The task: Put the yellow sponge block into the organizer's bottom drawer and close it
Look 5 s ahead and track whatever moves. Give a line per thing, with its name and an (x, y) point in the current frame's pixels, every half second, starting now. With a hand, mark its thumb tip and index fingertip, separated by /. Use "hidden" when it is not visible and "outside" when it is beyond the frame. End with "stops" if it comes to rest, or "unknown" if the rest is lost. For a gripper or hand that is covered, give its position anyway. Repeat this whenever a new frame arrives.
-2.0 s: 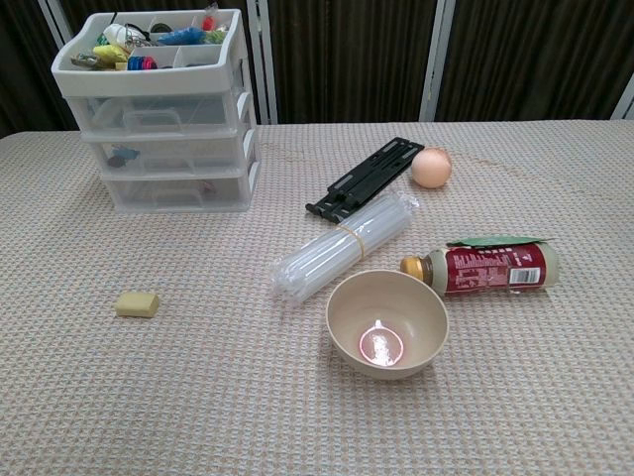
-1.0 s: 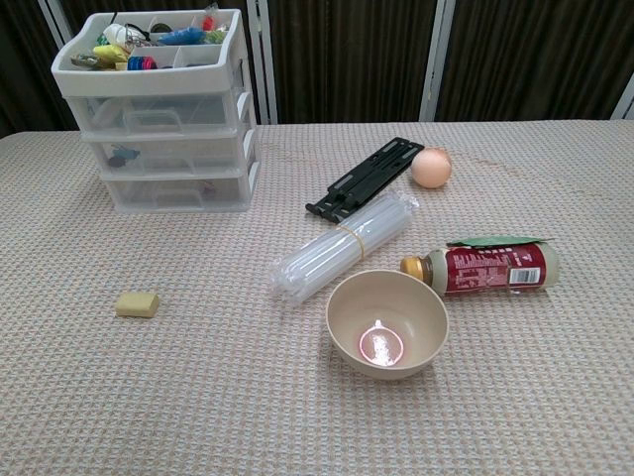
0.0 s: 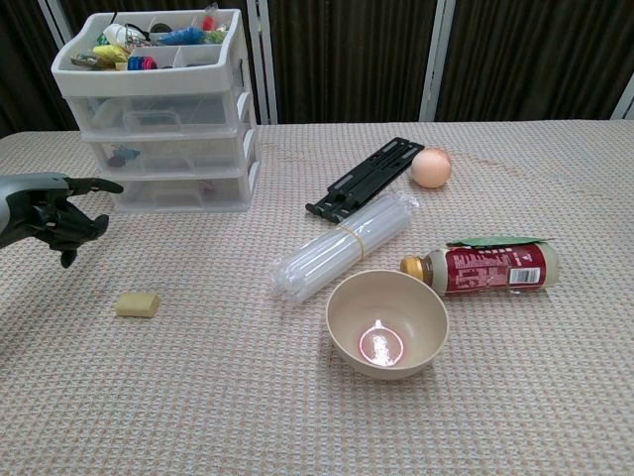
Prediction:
five-fingered robot hand: (66, 265)/(122, 189) (130, 262)/(163, 196) (160, 258)/(184, 195) (171, 257)/(188, 200) (180, 256)/(194, 206) (188, 254)/(201, 205) (180, 269)/(211, 219) (147, 270)/(194, 216) (92, 233)/(162, 183) (74, 223)/(149, 180) (70, 227)/(144, 182)

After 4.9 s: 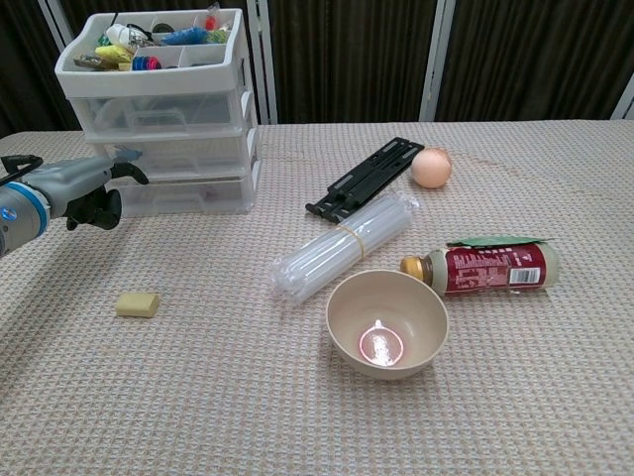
clear plastic drawer: (181, 187) (181, 187) (180, 188) (180, 188) (180, 188) (180, 189) (179, 194) (173, 212) (168, 221) (166, 226) (166, 226)
five-fingered robot hand: (71, 228)/(146, 182) (66, 225)/(140, 181) (63, 230)/(136, 186) (55, 228)/(129, 187) (54, 227)/(129, 187) (60, 226)/(132, 189) (60, 229)/(128, 200) (57, 236)/(117, 227) (44, 242)/(109, 233) (46, 239)/(113, 208) (80, 270)/(108, 210)

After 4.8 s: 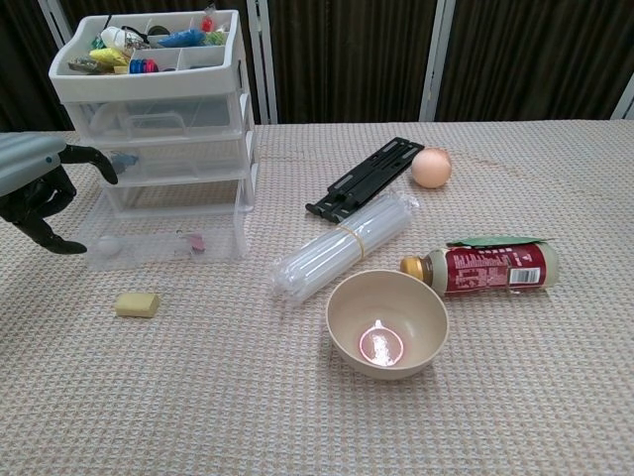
yellow sponge block: (137, 304) (137, 304) (137, 304) (136, 305) (139, 300) (146, 256) (156, 212) (166, 237) stops
five-fingered robot hand: (84, 249)/(114, 181) (74, 301)/(99, 253) (104, 307)/(126, 282) (119, 313)/(141, 291) (128, 311)/(149, 289) (138, 265)/(156, 246) (137, 216)/(159, 189) (122, 227)/(156, 181) (81, 243)/(139, 240) (79, 278)/(135, 281) (83, 291)/(138, 296)

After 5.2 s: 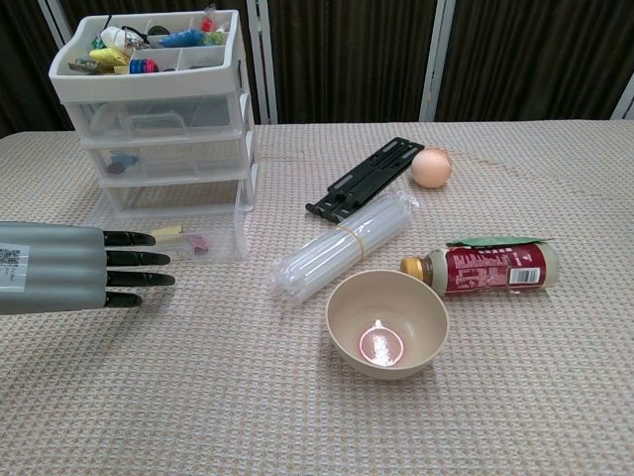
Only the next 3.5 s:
yellow sponge block: (166, 237) (167, 234) (172, 221) (174, 213) (175, 204) (170, 190) stops
clear plastic drawer: (166, 226) (168, 223) (174, 210) (175, 202) (177, 193) (175, 185) stops
five-fingered robot hand: (84, 295)/(140, 300) (87, 290)/(142, 296) (103, 271)/(153, 277) (99, 262)/(150, 266) (100, 250)/(149, 253) (97, 227)/(141, 225) (102, 228)/(146, 226) (71, 207)/(131, 184)

